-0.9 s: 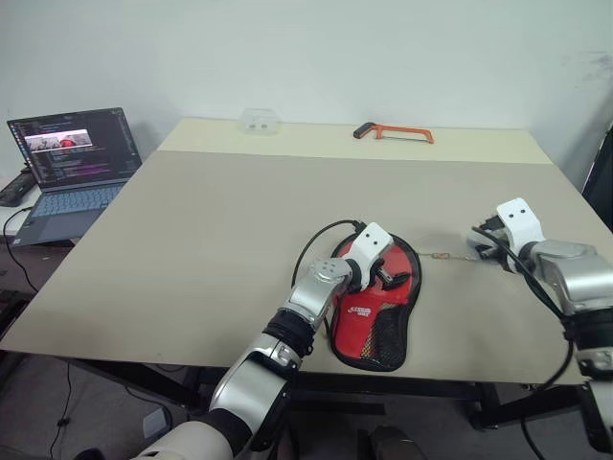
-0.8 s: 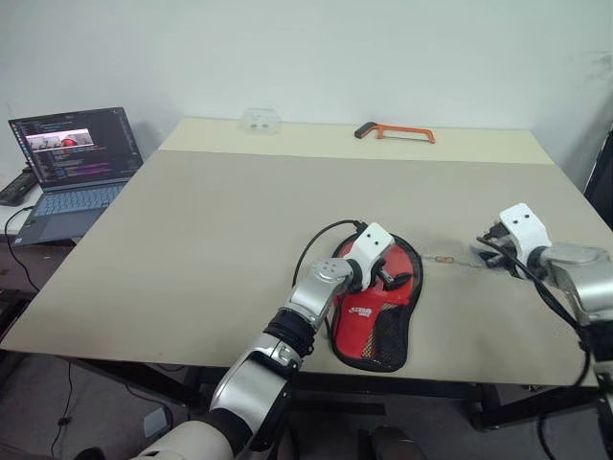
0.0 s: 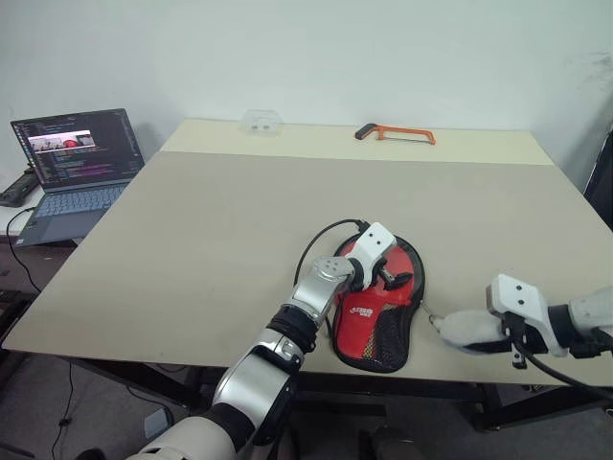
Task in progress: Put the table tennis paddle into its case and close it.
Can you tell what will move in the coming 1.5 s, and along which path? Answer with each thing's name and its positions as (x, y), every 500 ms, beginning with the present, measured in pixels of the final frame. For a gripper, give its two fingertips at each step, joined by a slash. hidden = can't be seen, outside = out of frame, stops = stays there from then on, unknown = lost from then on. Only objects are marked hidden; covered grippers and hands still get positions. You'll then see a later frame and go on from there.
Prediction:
grey and blue plush keychain: (473, 332) (443, 399) (461, 346) (454, 339)
left gripper: (413, 275)/(387, 252) (413, 277)/(387, 254) (399, 278)/(377, 253) (354, 275)/(340, 241)
right gripper: (462, 347)/(460, 323) (434, 423)/(433, 393) (449, 360)/(452, 331) (458, 343)/(463, 307)

